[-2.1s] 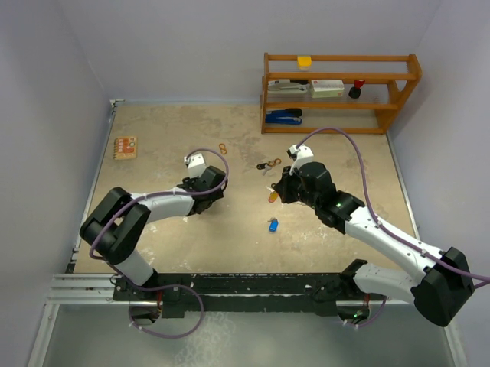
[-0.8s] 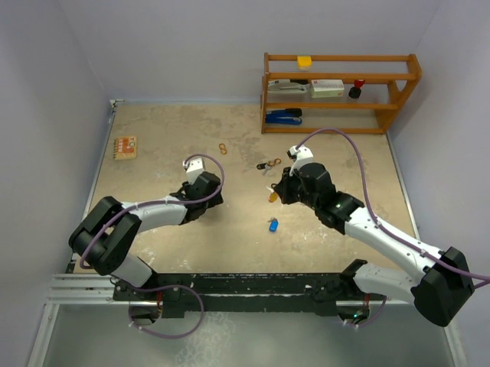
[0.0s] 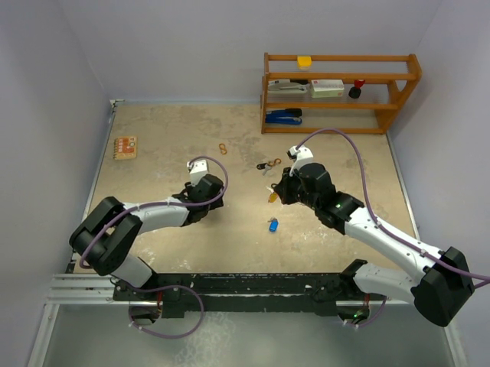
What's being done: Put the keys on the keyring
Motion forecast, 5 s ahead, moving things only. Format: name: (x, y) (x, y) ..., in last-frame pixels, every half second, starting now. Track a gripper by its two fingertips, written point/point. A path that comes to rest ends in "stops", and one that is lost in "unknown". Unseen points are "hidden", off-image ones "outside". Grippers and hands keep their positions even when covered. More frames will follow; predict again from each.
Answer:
robot's left gripper: (205, 202)/(219, 200) (205, 203)/(217, 202) (205, 204)/(214, 203) (207, 203)/(208, 203) (213, 204)/(214, 204) (240, 192)/(241, 192) (253, 189)/(254, 190) (260, 191)/(262, 192) (262, 194)/(263, 194) stops

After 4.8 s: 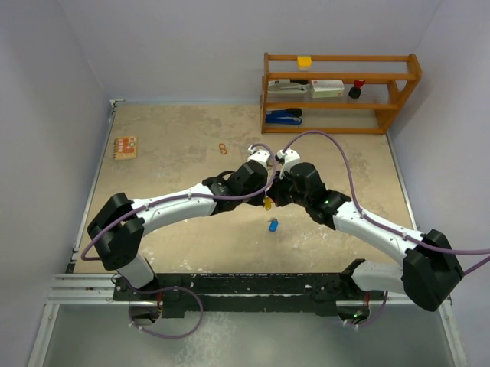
robot's right gripper: (267, 192)/(267, 192) (268, 192)/(268, 192) (268, 191)/(268, 191) (269, 192)/(269, 192) (271, 192)/(271, 192) (272, 191)/(272, 191) (273, 191)/(273, 191) (274, 190)/(274, 190) (274, 189)/(277, 188) (277, 187)/(281, 185) (280, 180)/(287, 179)

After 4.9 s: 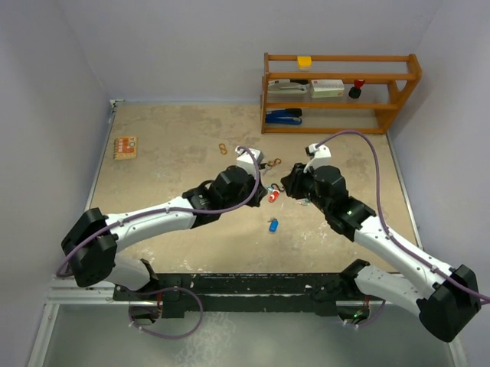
robot's left gripper: (265, 191)/(267, 192) (268, 185)/(269, 186) (269, 183)/(270, 183) (268, 185)/(269, 185) (270, 185)/(271, 186) (271, 185)/(272, 186) (271, 186)/(272, 187) (271, 186)/(272, 187) (272, 186)/(274, 187) (266, 179)/(276, 182) (257, 173)/(268, 176)
robot's right gripper: (282, 179)/(288, 178) (275, 180)/(281, 180) (278, 179)/(284, 180) (280, 177)/(285, 178) (276, 178)/(281, 178) (275, 179)/(279, 179) stops

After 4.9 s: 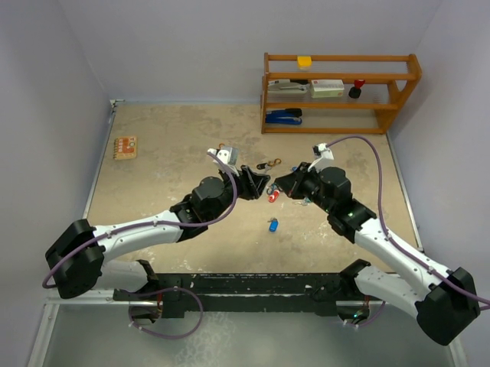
teal S-shaped keyring clip: (273, 189) (286, 189) (299, 188) (307, 188) (315, 189) (323, 187) (332, 182) (330, 185) (322, 201) (314, 219) (309, 231)
robot's left gripper: (258, 173)/(269, 176) (239, 177)/(253, 177) (227, 180)/(247, 178) (223, 182)/(243, 179) (221, 183)/(241, 179) (220, 183)/(240, 179) (219, 182)/(239, 177) (221, 182)/(241, 178) stops
robot's right gripper: (277, 179)/(277, 179) (289, 181)/(289, 181) (311, 177)/(311, 177) (320, 179)/(320, 179) (321, 178)/(321, 178) (329, 178)/(329, 178) (340, 172)/(340, 172) (337, 176)/(337, 176) (326, 198)/(326, 198) (322, 203)/(328, 206) (312, 200)/(319, 202)

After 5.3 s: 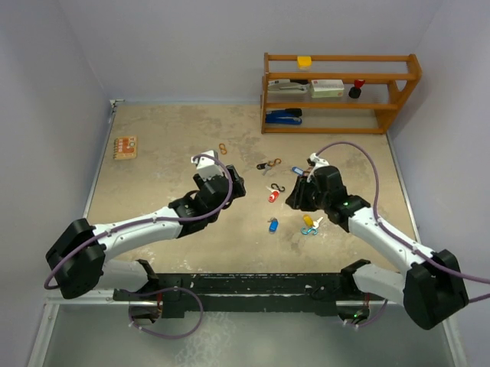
key with blue tag: (273, 225) (273, 225) (273, 225) (273, 225) hidden hidden hidden (265, 211) stops
robot's left gripper: (221, 183)/(241, 179) (215, 184)/(235, 178) (214, 183)/(233, 177) (214, 183)/(234, 177) (213, 183)/(233, 177) (210, 184)/(229, 178) stops
robot's right gripper: (287, 200)/(295, 201) (272, 206)/(281, 205) (272, 214)/(281, 213) (268, 223)/(280, 221) (267, 228)/(281, 227) (265, 227)/(277, 226) (270, 227)/(275, 226) (279, 224)/(283, 224) (264, 212)/(274, 210) (260, 206)/(266, 205) (259, 204)/(264, 204)

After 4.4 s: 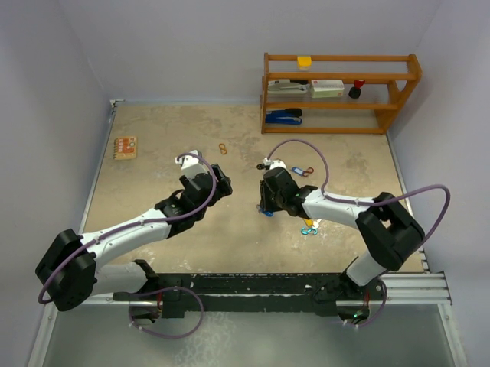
robot's right gripper: (261, 205)/(267, 204) (259, 205)/(264, 204) (259, 203)/(261, 203) (259, 204)/(262, 203) (258, 198)/(265, 196) (254, 212)/(261, 210) (254, 210)/(259, 208) (253, 208)/(259, 206) (250, 204)/(260, 200) (250, 203)/(260, 200) (253, 206)/(263, 204)

